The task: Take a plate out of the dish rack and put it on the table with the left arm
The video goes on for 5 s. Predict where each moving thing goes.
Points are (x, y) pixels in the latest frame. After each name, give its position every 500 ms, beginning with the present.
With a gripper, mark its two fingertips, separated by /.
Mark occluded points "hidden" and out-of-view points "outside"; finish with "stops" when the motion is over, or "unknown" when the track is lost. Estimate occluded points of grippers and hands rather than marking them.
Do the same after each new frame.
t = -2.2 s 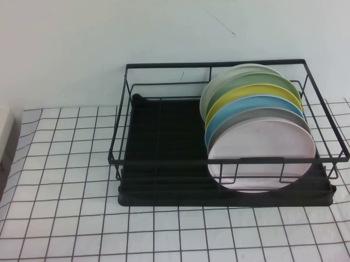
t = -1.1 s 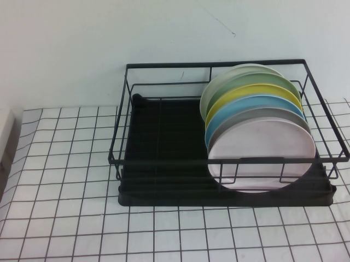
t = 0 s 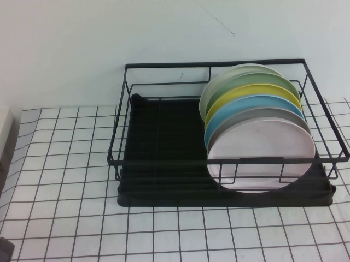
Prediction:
pink plate: (261, 155) (261, 155) (261, 155) (261, 155) (261, 155) (262, 151) (267, 131) (272, 112) (257, 174) (244, 210) (243, 213)
robot's left gripper: (3, 235)/(3, 235) (84, 211)/(84, 211) (183, 135)/(183, 135) (237, 116)/(246, 133) (238, 120)/(244, 137) (239, 126)/(245, 141) (241, 117)/(244, 121) (243, 24)/(246, 28) (214, 141)/(218, 143) (207, 184)/(211, 185) (204, 190)/(208, 190)

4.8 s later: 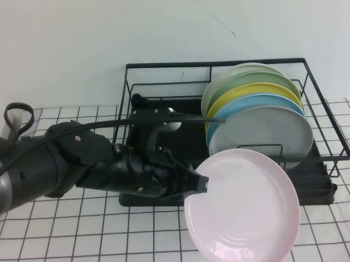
pink plate: (242, 208) (244, 221) (246, 234) (240, 233) (250, 247) stops
robot's left gripper: (204, 181)/(207, 181) (204, 196)/(208, 196) (210, 212)/(213, 212) (206, 220)/(212, 220) (205, 229)/(215, 230) (213, 220)/(216, 221) (207, 155)/(207, 155) (139, 224)/(140, 224) outside (61, 226)/(61, 226) outside

